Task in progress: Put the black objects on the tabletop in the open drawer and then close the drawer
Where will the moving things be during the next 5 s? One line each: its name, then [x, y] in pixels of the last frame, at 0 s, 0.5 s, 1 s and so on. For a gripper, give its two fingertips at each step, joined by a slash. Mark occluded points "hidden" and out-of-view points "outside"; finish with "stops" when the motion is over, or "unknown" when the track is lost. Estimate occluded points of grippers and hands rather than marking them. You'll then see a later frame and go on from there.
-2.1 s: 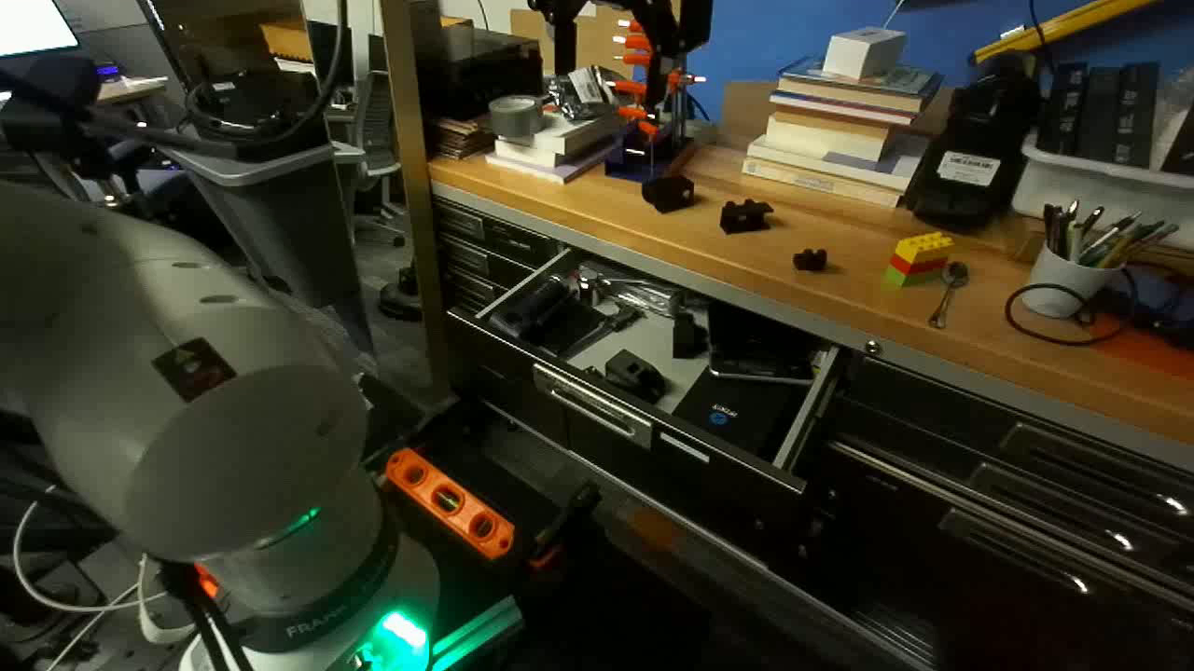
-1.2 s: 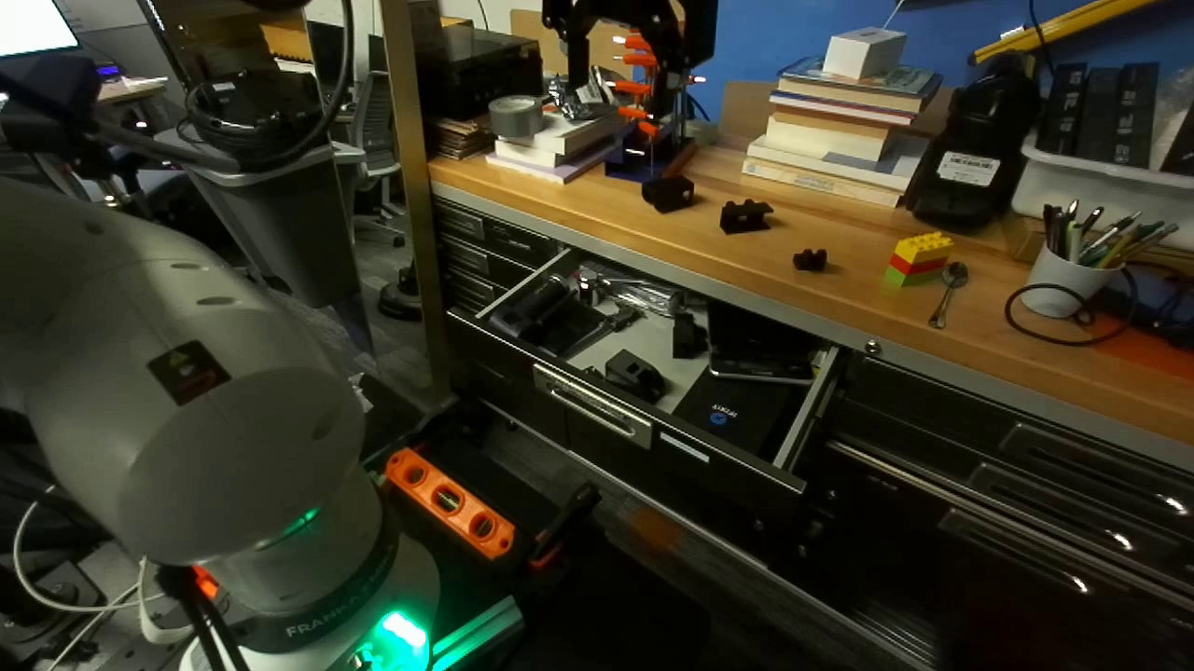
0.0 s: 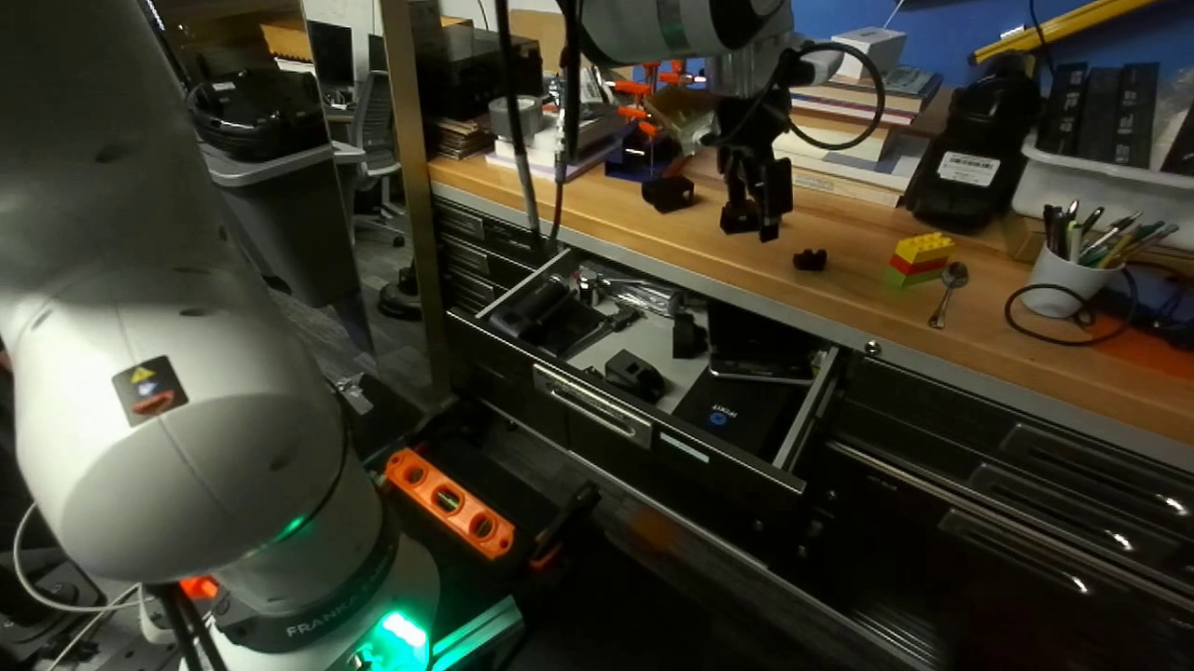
small black clamp piece: [810, 259] [810, 259] [810, 259] [810, 259] [810, 259] [809, 261] [788, 274] [714, 308] [638, 332] [618, 326] [631, 325]
gripper: [770, 238]/[740, 210] [801, 263]/[782, 231] [809, 274]/[798, 240] [822, 280]/[812, 245] [827, 282]/[816, 254] [827, 275]/[820, 261] [812, 284]/[800, 271] [730, 329]/[715, 315] [644, 348]/[630, 335] [631, 338]/[617, 325] [659, 328]/[644, 315]

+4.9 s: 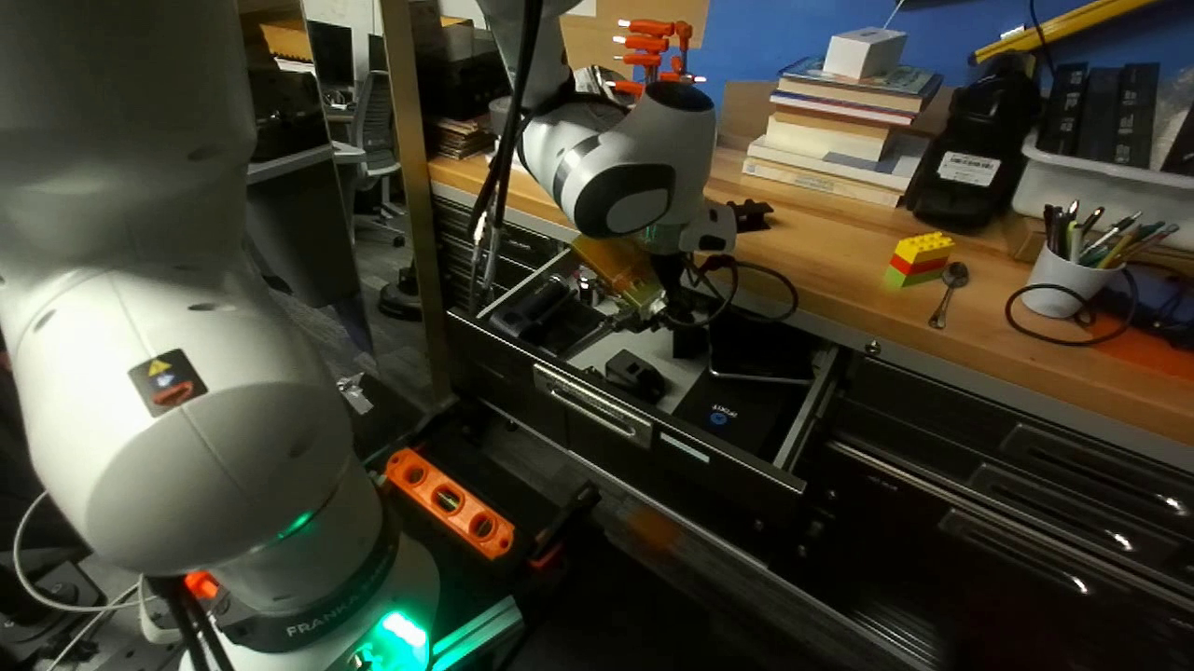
small black clamp piece: [627, 322] [655, 338] [657, 350] [657, 361] stops
gripper: [656, 329]/[641, 316] [671, 343]/[656, 330] [681, 358]/[666, 344] [695, 367]/[662, 334] [710, 333]/[669, 301] [705, 269]/[661, 242] [705, 220]/[668, 193] [720, 207]/[694, 181] [763, 220]/[738, 196] [782, 235]/[757, 212] [769, 242]/[746, 222]

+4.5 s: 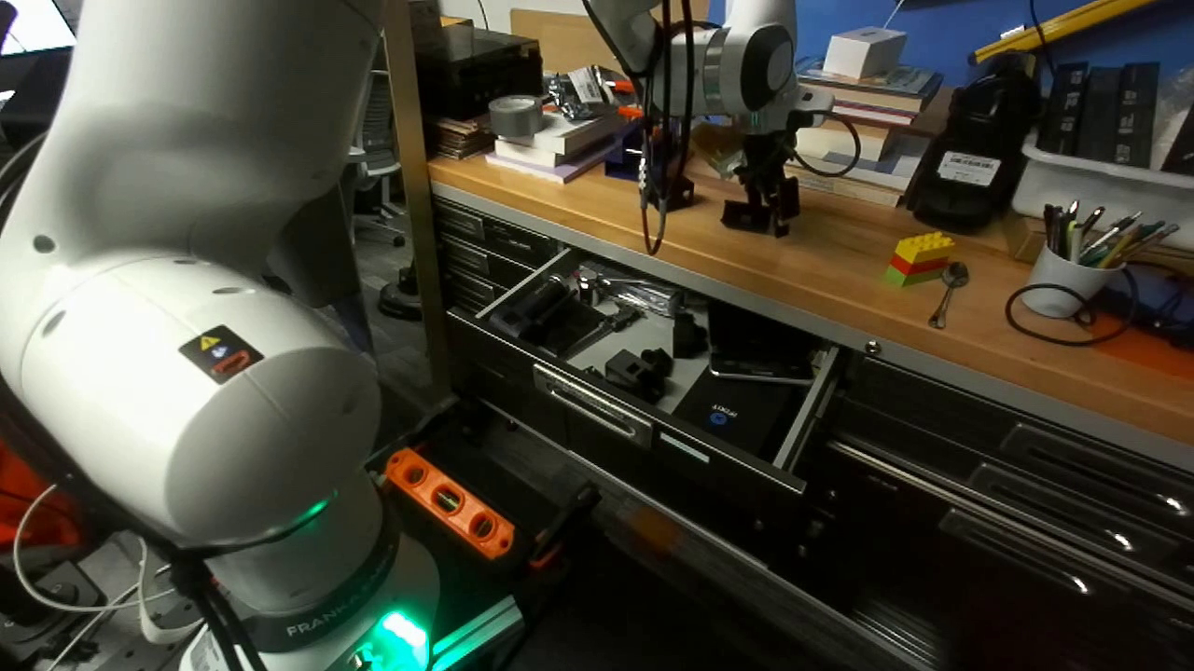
long black clamp with knobs: [746, 216] [745, 220] [743, 223] [740, 226] [733, 231] [696, 249] [632, 276] [605, 308] [592, 326] [582, 339] [581, 346]
gripper: [782, 235]/[757, 213] [768, 243]/[745, 223] [751, 244]/[732, 226] [744, 241]/[734, 232] [745, 243]/[735, 235] [708, 262]/[695, 254] [639, 291]/[625, 281] [614, 322]/[600, 311] [601, 335]/[587, 324] [588, 351]/[575, 340] [590, 360]/[572, 344]

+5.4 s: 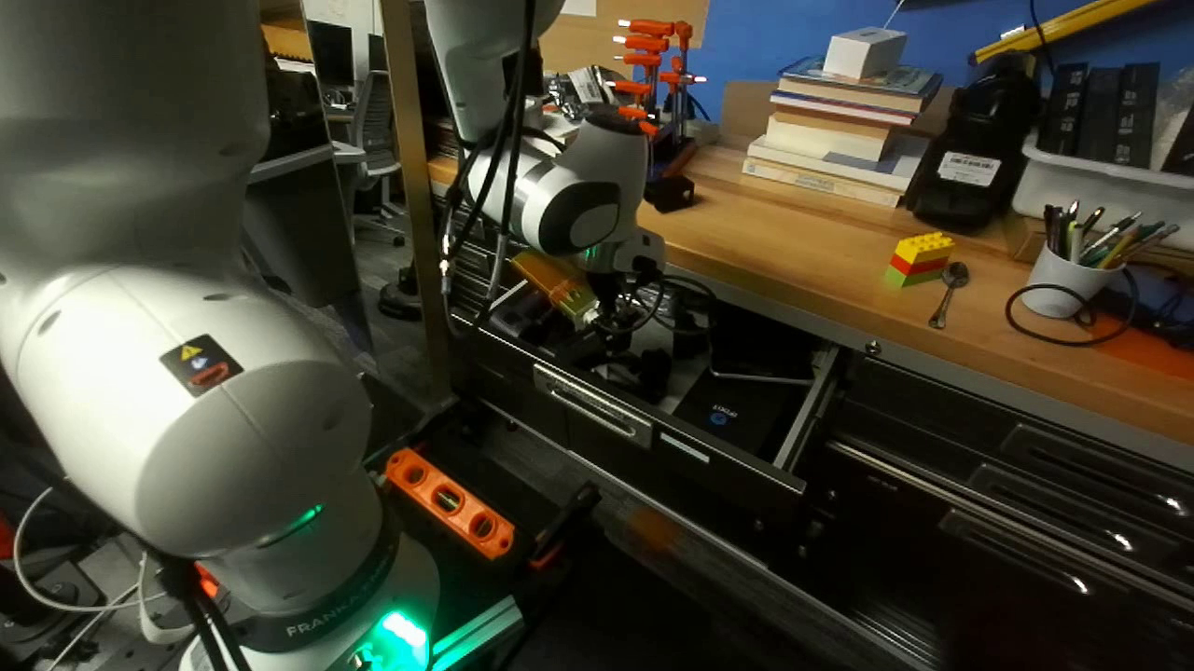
chunky black block: [668, 192] [668, 192] [668, 192] [668, 192] [668, 192] [668, 192] [668, 192] [673, 197] [687, 211] [675, 240] [651, 264]
gripper: [604, 360]/[570, 330] [607, 323]/[570, 293] [625, 241]/[584, 216] [653, 198]/[615, 177] [666, 193]/[633, 174] [680, 196]/[649, 177] [685, 207]/[656, 191] [682, 211]/[665, 201] [700, 227]/[682, 217] [703, 259]/[683, 247] [665, 281]/[642, 267]

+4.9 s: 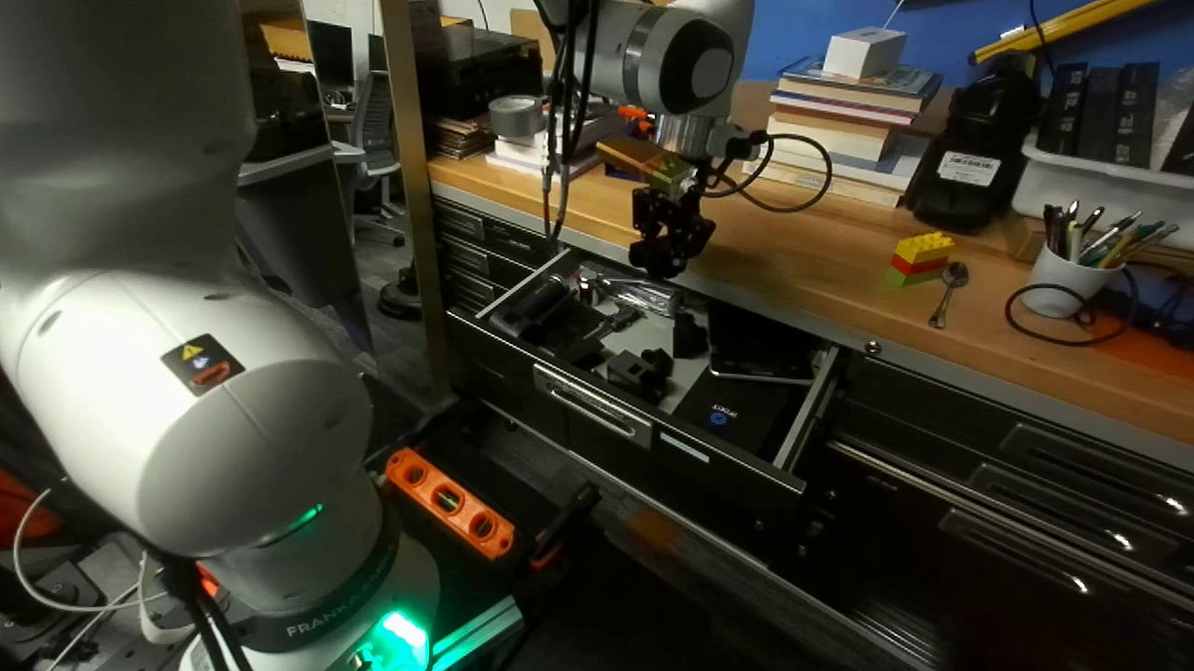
chunky black block: [655, 259] [639, 277] [631, 295] [632, 312] [638, 317] [644, 326] [647, 333] [647, 334] [647, 334] [647, 334] hidden
gripper: [671, 277]/[649, 263] [654, 292]/[630, 279] [648, 303]/[624, 291] [646, 324]/[623, 312] [656, 324]/[634, 312] [661, 340]/[639, 328] [670, 348]/[633, 326] [678, 327]/[642, 300] [672, 347]/[652, 316] [635, 392]/[642, 356] [592, 423]/[617, 388]

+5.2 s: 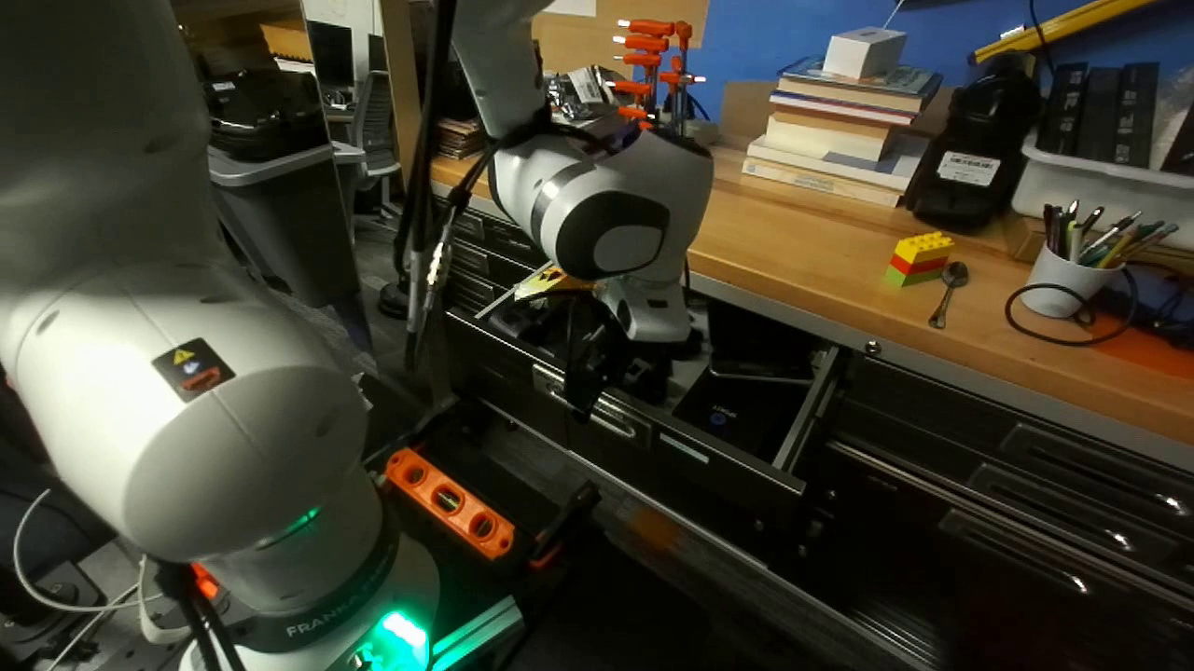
black drawer with metal handle: [638, 369] [638, 369] [646, 362] [655, 354] [661, 348] [664, 345] [664, 345] [664, 345] [664, 345] [666, 343] [672, 337]
gripper: [582, 420]/[612, 385] [587, 403]/[621, 367] [600, 390]/[631, 350] [605, 357]/[629, 317] [620, 344]/[640, 301] [635, 361]/[653, 315] [657, 452]/[676, 402] [642, 449]/[652, 405] [636, 419]/[639, 385] [620, 417]/[623, 386] [598, 410]/[610, 377]

